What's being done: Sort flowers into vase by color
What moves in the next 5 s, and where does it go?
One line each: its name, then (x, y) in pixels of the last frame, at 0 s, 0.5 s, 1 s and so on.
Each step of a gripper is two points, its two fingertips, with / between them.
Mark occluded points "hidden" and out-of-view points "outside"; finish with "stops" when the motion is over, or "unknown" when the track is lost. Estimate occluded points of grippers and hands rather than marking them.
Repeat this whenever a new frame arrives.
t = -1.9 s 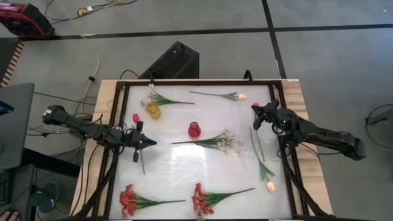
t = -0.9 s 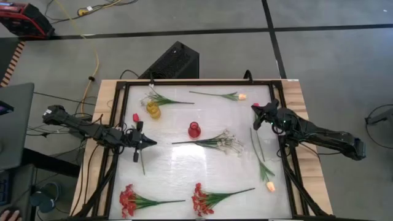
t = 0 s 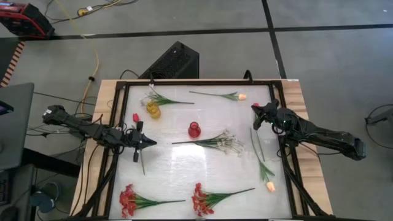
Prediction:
robot's left gripper: (157, 143)/(157, 143) (157, 143)/(157, 143) (157, 143)/(157, 143) (157, 138)/(157, 138) (156, 131)/(156, 131) (162, 129)/(162, 129) (167, 128)/(167, 128) (168, 132)/(168, 133) (175, 133)/(175, 141) (177, 137)/(177, 145) (176, 145)/(175, 153)
robot's right gripper: (252, 107)/(252, 106) (252, 107)/(252, 106) (252, 107)/(252, 106) (252, 107)/(252, 106) (249, 103)/(249, 103) (252, 100)/(252, 99) (243, 104)/(243, 102) (225, 116)/(226, 114) (218, 137)/(218, 135) (222, 153)/(221, 144) (222, 171)/(221, 161)

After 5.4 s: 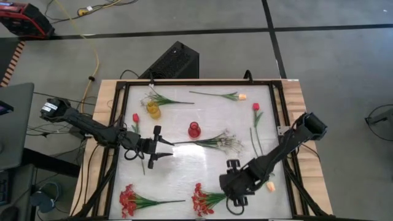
red flower bouquet: (214, 198) (214, 198) (214, 198) (214, 197) (211, 194) (197, 174) (188, 152) (191, 132) (203, 112) (206, 101) (203, 102)
robot's left gripper: (174, 146)/(173, 154) (174, 146)/(172, 154) (173, 147)/(171, 154) (172, 147)/(171, 155) (171, 148)/(169, 156) (165, 145)/(163, 153) (165, 146)/(163, 153) (165, 146)/(163, 153) (165, 145)/(163, 152) stops
robot's right gripper: (230, 194)/(229, 184) (232, 201)/(231, 192) (230, 199)/(228, 191) (231, 198)/(230, 194) (228, 196)/(228, 195) (207, 177)/(207, 176) (193, 159)/(193, 159) (192, 141)/(192, 140) (200, 119)/(200, 119) (199, 110)/(199, 110) (196, 113)/(196, 113)

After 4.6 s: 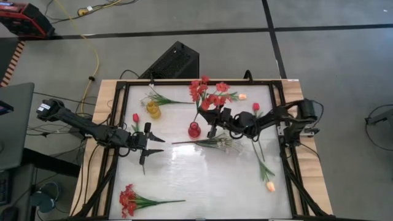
red flower bouquet: (206, 99) (203, 102) (199, 106) (204, 112) (209, 118) stops
robot's left gripper: (165, 142)/(164, 150) (165, 142)/(164, 150) (165, 142)/(164, 150) (165, 142)/(164, 150) (165, 142)/(164, 150) (165, 142)/(164, 150) (165, 141)/(164, 149) (168, 146)/(168, 153) (167, 152)/(166, 160) (163, 152)/(163, 160) (164, 153)/(163, 161)
robot's right gripper: (198, 110)/(198, 110) (196, 113)/(196, 113) (194, 117)/(195, 116) (193, 123)/(195, 118) (202, 131)/(204, 123) (215, 145)/(216, 137) (215, 164)/(215, 156) (213, 174)/(212, 167) (216, 183)/(215, 176) (191, 193)/(190, 186) (165, 204)/(164, 194)

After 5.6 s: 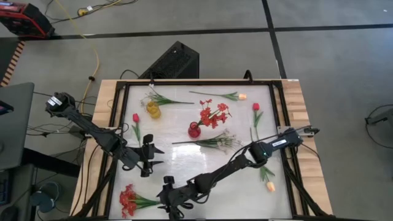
red flower bouquet: (142, 201) (142, 200) (142, 199) (146, 199) (154, 196) (164, 179) (174, 162) (181, 148) (176, 144) stops
robot's left gripper: (164, 154)/(164, 161) (165, 154)/(164, 161) (165, 154)/(164, 162) (165, 154)/(164, 161) (164, 154)/(164, 162) (162, 157)/(162, 165) (163, 152)/(163, 159) (172, 150)/(172, 158) (180, 147)/(180, 156) (189, 144)/(189, 154) (192, 145)/(191, 155)
robot's right gripper: (158, 207)/(157, 196) (163, 205)/(163, 195) (165, 203)/(165, 196) (172, 199)/(172, 199) (176, 197)/(176, 196) (180, 192)/(180, 191) (195, 181)/(195, 180) (198, 154)/(198, 153) (195, 152)/(195, 151) stops

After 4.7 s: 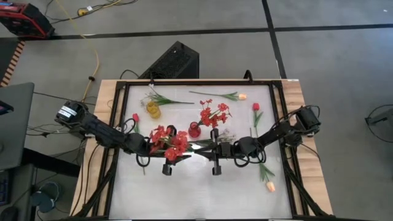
red flower bouquet: (174, 144) (173, 144) (171, 142) (173, 117) (179, 107) (180, 107) (179, 107) (183, 108) (191, 112) stops
robot's left gripper: (192, 145)/(191, 155) (193, 148)/(192, 153) (190, 147)/(190, 147) (185, 119)/(185, 120) (191, 112)/(191, 112) (190, 109)/(190, 109) (191, 115)/(191, 115) (193, 115)/(193, 115) (195, 119)/(195, 119) (193, 120)/(194, 123) (181, 119)/(183, 127)
robot's right gripper: (195, 152)/(195, 151) (195, 152)/(195, 150) (194, 157)/(194, 146) (200, 170)/(199, 158) (202, 174)/(200, 162) (202, 174)/(201, 162) (202, 174)/(201, 162) (202, 174)/(201, 162) (202, 174)/(201, 162) (203, 174)/(202, 163) (211, 170)/(211, 159)

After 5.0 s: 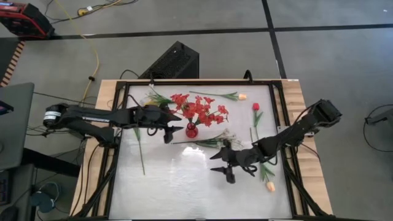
red flower bouquet: (189, 110) (189, 110) (187, 108) (181, 107) stops
red tulip: (257, 126) (257, 126) (257, 126) (257, 126) (257, 126) (257, 126) (249, 116) (238, 106) (230, 107) (218, 124) (202, 140)
robot's left gripper: (181, 119)/(183, 127) (168, 125)/(168, 133) (165, 153)/(163, 162) stops
robot's right gripper: (211, 170)/(211, 159) (229, 161)/(232, 153) (247, 148)/(254, 143) (255, 134)/(261, 131) (256, 133)/(262, 130) (257, 133)/(258, 132) (251, 123)/(251, 123) (234, 115)/(235, 115) (232, 122)/(232, 122) (220, 140)/(220, 140) (190, 157)/(190, 157)

